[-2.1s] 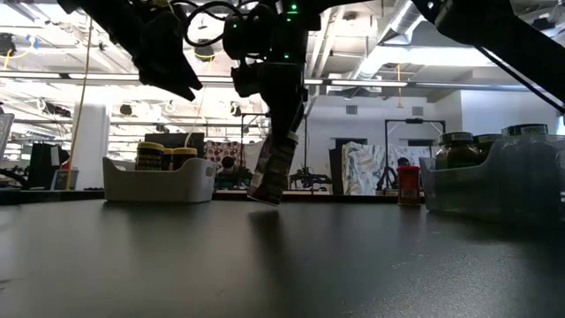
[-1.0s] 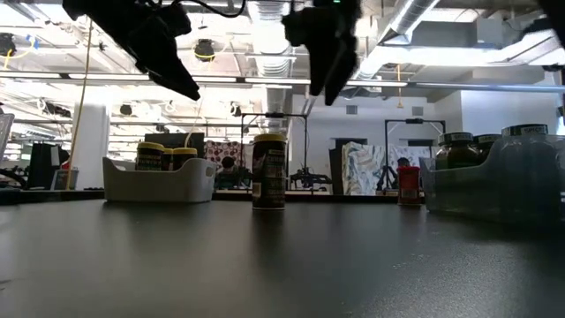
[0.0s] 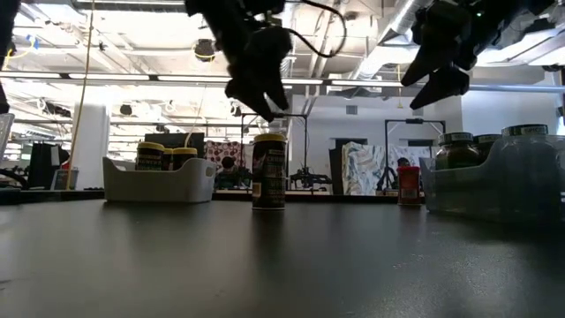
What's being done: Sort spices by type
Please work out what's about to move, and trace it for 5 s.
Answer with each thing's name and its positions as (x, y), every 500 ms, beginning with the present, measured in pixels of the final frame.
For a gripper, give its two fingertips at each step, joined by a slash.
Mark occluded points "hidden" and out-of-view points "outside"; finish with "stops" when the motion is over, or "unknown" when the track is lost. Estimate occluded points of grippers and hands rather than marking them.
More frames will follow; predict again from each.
dark spice jar with yellow lid: (269, 171) (269, 171) (268, 172) (262, 171) (258, 163) (253, 156) (244, 149) (216, 143) (187, 137) (182, 159) (181, 167)
robot's left gripper: (269, 118)/(281, 108) (270, 132)/(287, 127) (256, 139)/(279, 135) (252, 153)/(275, 149) (247, 153)/(267, 149) (252, 153)/(269, 149) (237, 119)/(247, 112) (197, 79)/(196, 72) (184, 115)/(182, 109) (181, 139)/(179, 135) (181, 149)/(179, 146)

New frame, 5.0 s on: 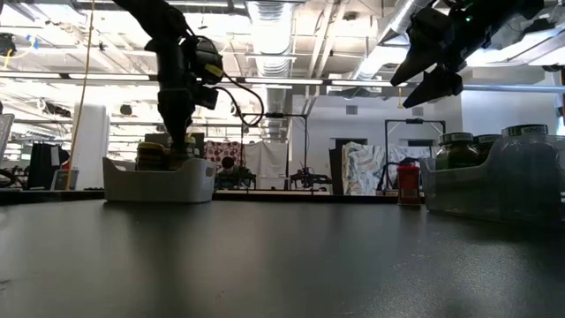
robot's left gripper: (181, 149)/(179, 146) (183, 150)/(181, 147) (181, 150)/(181, 147) (181, 150)/(181, 148) (181, 150)/(181, 147) (180, 150)/(180, 147) (175, 146)/(176, 145) (175, 125)/(178, 121) (178, 82)/(179, 77) (201, 72)/(202, 58) (208, 75)/(211, 61)
robot's right gripper: (383, 93)/(396, 114) (384, 93)/(396, 114) (384, 93)/(396, 114) (384, 93)/(396, 114) (384, 93)/(396, 114) (384, 93)/(396, 114) (384, 93)/(396, 114) (384, 93)/(396, 114) (383, 92)/(395, 114) (370, 78)/(383, 103) (369, 85)/(383, 105)

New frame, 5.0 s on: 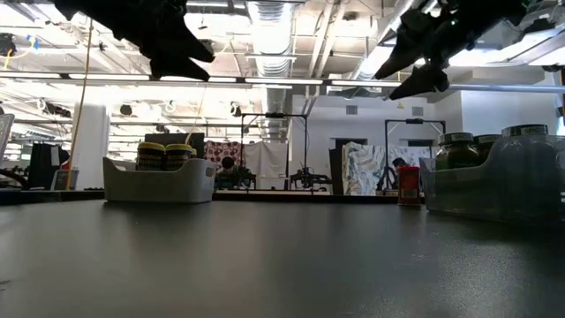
robot's left gripper: (208, 75)/(211, 61) (216, 71)/(218, 56) (212, 71)/(205, 53) (201, 54)/(186, 28) (210, 39)/(202, 5) (214, 45)/(218, 12) (212, 84)/(220, 66) (210, 87)/(218, 79) (200, 99)/(208, 96) (194, 106)/(202, 104) (195, 105)/(202, 104)
robot's right gripper: (369, 85)/(383, 105) (378, 51)/(387, 67) (438, 48)/(443, 63) outside/(532, 27) outside (474, 64)/(503, 85) (402, 92)/(433, 106) (376, 143)/(408, 146) (384, 173)/(418, 172) (374, 185)/(407, 185) (380, 185)/(401, 185)

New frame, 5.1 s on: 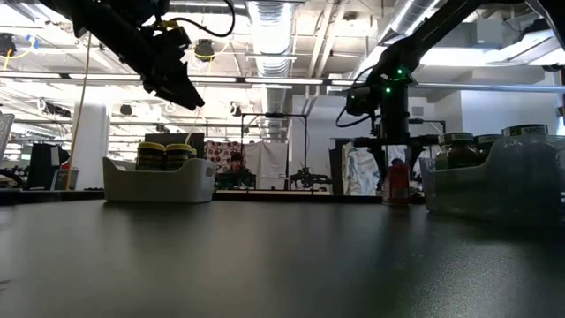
red rectangular spice tin: (396, 185) (358, 163) (328, 120) (310, 106) (266, 132) (240, 150) (214, 168) (203, 176) stops
robot's left gripper: (195, 105)/(202, 104) (194, 107)/(201, 102) (185, 93)/(193, 81) (177, 78)/(181, 62) (159, 92)/(158, 85) (145, 104)/(141, 103) (142, 107)/(137, 107) (142, 107)/(137, 106) (142, 107)/(138, 106) (157, 105)/(164, 92) (192, 110)/(224, 97)
robot's right gripper: (376, 185)/(397, 185) (339, 165)/(360, 167) (307, 113)/(327, 123) (293, 97)/(323, 115) (242, 126)/(281, 135) (200, 164)/(242, 179) (185, 153)/(227, 171) (178, 147)/(231, 171) (243, 93)/(304, 109) (352, 72)/(394, 78) (404, 89)/(430, 102)

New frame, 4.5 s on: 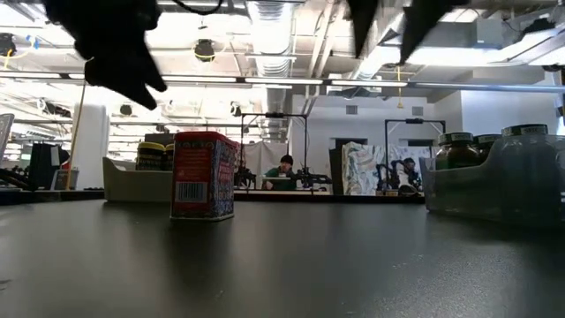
red rectangular spice tin: (203, 176) (203, 176) (203, 176) (203, 176) (203, 176) (203, 176) (203, 176) (203, 176) (208, 176) (208, 137) (189, 39)
robot's left gripper: (157, 105)/(164, 92) (192, 110)/(224, 97) (192, 110)/(232, 103) (196, 111)/(235, 106) (196, 114)/(243, 107) (184, 124)/(236, 119) (173, 153)/(227, 154) (174, 155)/(229, 157) (184, 156)/(217, 156) (207, 140)/(228, 140) (201, 31)/(202, 17)
robot's right gripper: (352, 72)/(394, 78) (404, 89)/(430, 102) (411, 90)/(431, 104) (409, 93)/(429, 105) (412, 94)/(430, 106) (413, 94)/(430, 106) (414, 95)/(431, 107) (416, 96)/(432, 107) (416, 96)/(432, 107) (415, 96)/(431, 107) (399, 85)/(419, 101)

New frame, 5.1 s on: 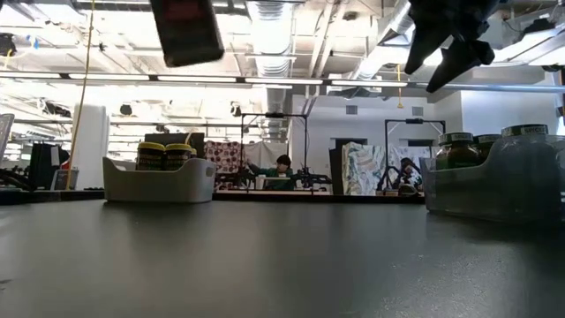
red rectangular spice tin: (185, 19) (40, 22) hidden hidden hidden hidden hidden hidden hidden hidden hidden
robot's left gripper: (184, 19)/(180, 5) (50, 31)/(17, 10) outside outside outside outside outside outside outside outside outside

